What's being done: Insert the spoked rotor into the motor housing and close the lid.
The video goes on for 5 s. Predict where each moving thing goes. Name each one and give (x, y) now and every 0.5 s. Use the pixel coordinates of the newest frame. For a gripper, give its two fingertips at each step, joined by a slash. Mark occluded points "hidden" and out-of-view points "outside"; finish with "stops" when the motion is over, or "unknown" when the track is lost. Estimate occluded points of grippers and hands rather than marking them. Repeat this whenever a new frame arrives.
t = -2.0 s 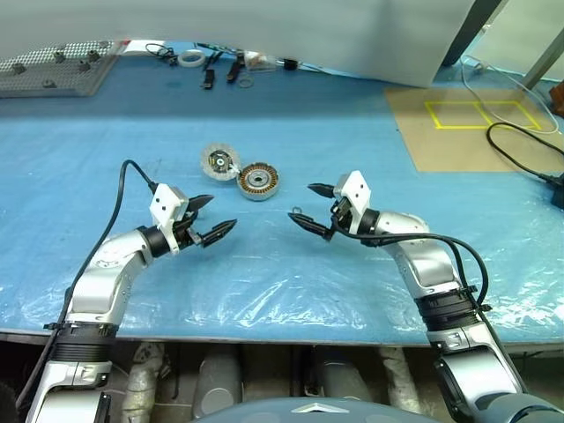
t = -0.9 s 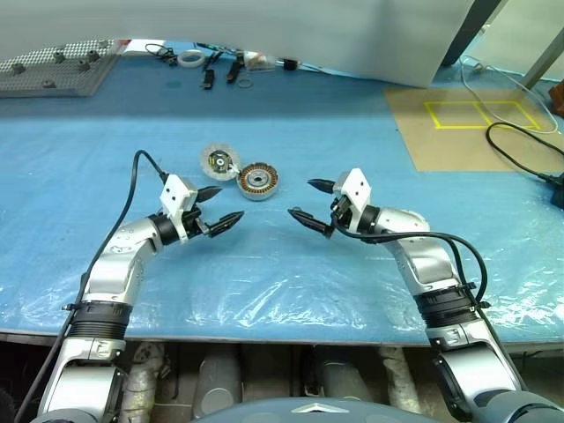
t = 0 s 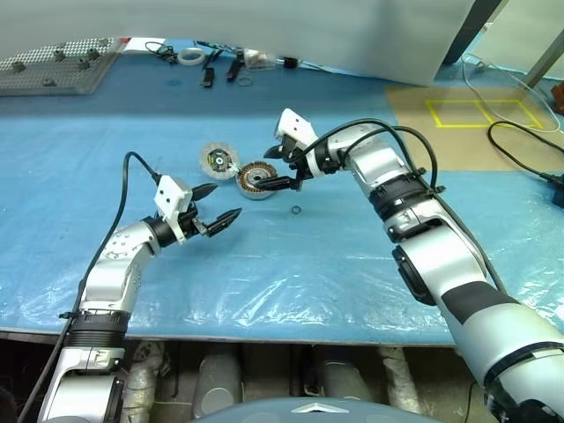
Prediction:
motor housing with copper coils: (257, 181) (257, 181) (257, 181) (257, 181) (257, 181) (258, 181) (257, 185) (249, 198) (250, 212) (252, 225) (252, 228)
round silver motor lid: (219, 161) (219, 161) (219, 161) (219, 161) (219, 161) (221, 161) (220, 163) (212, 172) (212, 182) (213, 196) (213, 197)
left gripper: (219, 185)/(242, 208) (212, 192)/(237, 214) (209, 196)/(236, 217) (210, 204)/(239, 223) (212, 211)/(242, 230) (218, 212)/(248, 232) (220, 212)/(250, 231) (220, 209)/(250, 230) (222, 210)/(250, 232) stops
right gripper: (264, 156)/(253, 185) (265, 170)/(259, 200) (262, 174)/(257, 203) (254, 174)/(251, 202) (252, 177)/(250, 207) (253, 179)/(251, 207) (252, 183)/(251, 207) (248, 192)/(246, 216) (249, 203)/(246, 227) (252, 217)/(248, 241) (251, 222)/(246, 247)

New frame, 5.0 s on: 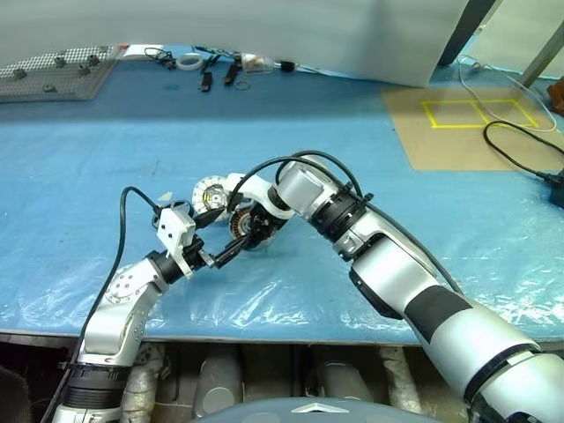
motor housing with copper coils: (252, 228) (253, 228) (249, 226) (248, 226) (245, 224) (243, 225) (243, 225) (245, 224) (249, 226) (271, 232) (255, 234)
round silver motor lid: (213, 197) (213, 198) (210, 198) (210, 197) (206, 197) (208, 194) (208, 194) (211, 193) (224, 186) (256, 191) (246, 202)
left gripper: (226, 208)/(252, 233) (222, 189)/(249, 220) (213, 219)/(238, 246) (213, 226)/(238, 252) (213, 226)/(239, 252) (215, 226)/(241, 253) (218, 228)/(243, 254) (218, 228)/(244, 253) (221, 224)/(246, 250) (231, 222)/(254, 249) (227, 228)/(250, 256)
right gripper: (251, 222)/(246, 248) (249, 206)/(244, 231) (255, 224)/(265, 251) (261, 219)/(274, 245) (256, 218)/(271, 234) (253, 219)/(269, 235) (252, 219)/(268, 236) (253, 219)/(267, 238) (254, 220)/(264, 241) (275, 227)/(280, 252) (255, 233)/(255, 260)

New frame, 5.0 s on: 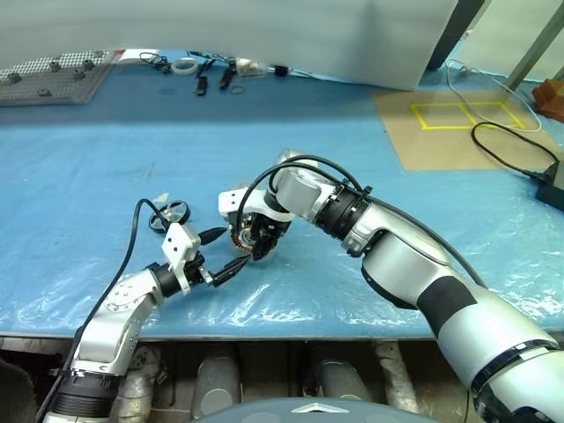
motor housing with copper coils: (255, 234) (251, 236) (249, 240) (251, 243) stops
round silver motor lid: (246, 202) (243, 201) (243, 199) (237, 201) (231, 203) stops
left gripper: (227, 228)/(250, 256) (226, 229)/(250, 256) (225, 228)/(249, 256) (225, 226)/(247, 254) (224, 223)/(246, 252) (206, 213)/(227, 244) (213, 218)/(234, 249) (221, 223)/(242, 254) (223, 224)/(244, 255) (223, 228)/(242, 258) (219, 232)/(241, 260)
right gripper: (255, 233)/(255, 260) (250, 235)/(252, 265) (251, 227)/(253, 261) (262, 201)/(263, 232) (273, 174)/(273, 204) (279, 174)/(266, 196) (291, 189)/(275, 208) (299, 200)/(281, 218) (300, 203)/(284, 217) (293, 207)/(288, 212) (299, 202)/(284, 218)

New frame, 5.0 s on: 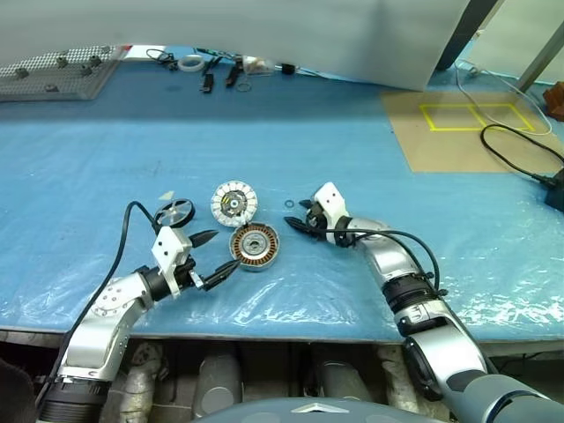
small dark ring: (287, 204) (287, 204) (287, 204) (287, 206) (284, 211) (269, 226) (253, 241) stops
left gripper: (219, 232)/(241, 260) (217, 232)/(239, 261) (216, 233)/(239, 261) (218, 232)/(240, 260) (218, 234)/(240, 263) (217, 235)/(240, 265) (217, 237)/(240, 267) (211, 241)/(237, 271) (209, 244)/(236, 273) (209, 245)/(235, 273) (207, 251)/(232, 279)
right gripper: (299, 202)/(284, 218) (292, 194)/(276, 208) (293, 196)/(279, 211) (288, 201)/(281, 210) (283, 208)/(280, 214) (268, 223)/(265, 229) (253, 238)/(249, 245) (251, 240)/(248, 247) (252, 240)/(249, 247) (252, 238)/(251, 247) (253, 233)/(253, 252)

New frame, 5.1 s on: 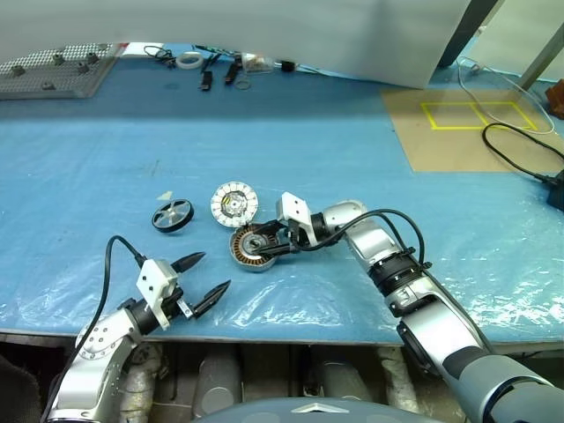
left gripper: (206, 253)/(231, 280) (205, 253)/(230, 280) (211, 245)/(235, 273) (212, 241)/(238, 269) (214, 241)/(239, 269) (215, 240)/(240, 269) (215, 235)/(240, 264) (189, 218)/(216, 241) (171, 204)/(197, 228) (152, 191)/(179, 216) (151, 185)/(173, 211)
right gripper: (253, 232)/(254, 253) (260, 224)/(261, 247) (255, 235)/(254, 240) (251, 240)/(250, 244) (249, 244)/(248, 247) (247, 242)/(246, 246) (245, 228)/(244, 232) (257, 214)/(256, 219) (271, 220)/(269, 230) (284, 226)/(282, 241) (291, 226)/(288, 246)

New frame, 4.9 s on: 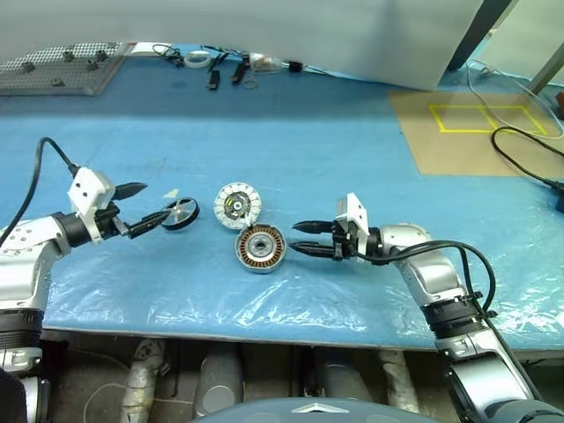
spoked rotor: (178, 214) (181, 213) (183, 211) (183, 211) (182, 213) (185, 211) (187, 211) (183, 216) (191, 212) (208, 203) (215, 201)
left gripper: (148, 185)/(172, 211) (163, 184)/(177, 212) (179, 182)/(182, 213) (185, 185)/(177, 219) (186, 194)/(175, 226) (188, 189)/(182, 214) (189, 197)/(182, 222) (188, 203)/(178, 231) (192, 198)/(185, 222) (199, 186)/(197, 206) (199, 176)/(198, 197)
right gripper: (292, 226)/(288, 246) (290, 226)/(286, 246) (288, 226)/(285, 246) (293, 234)/(287, 254) (300, 245)/(293, 263) (296, 240)/(290, 259) (298, 241)/(292, 260) (300, 243)/(294, 262) (302, 244)/(295, 262) (301, 240)/(295, 258) (304, 233)/(298, 252)

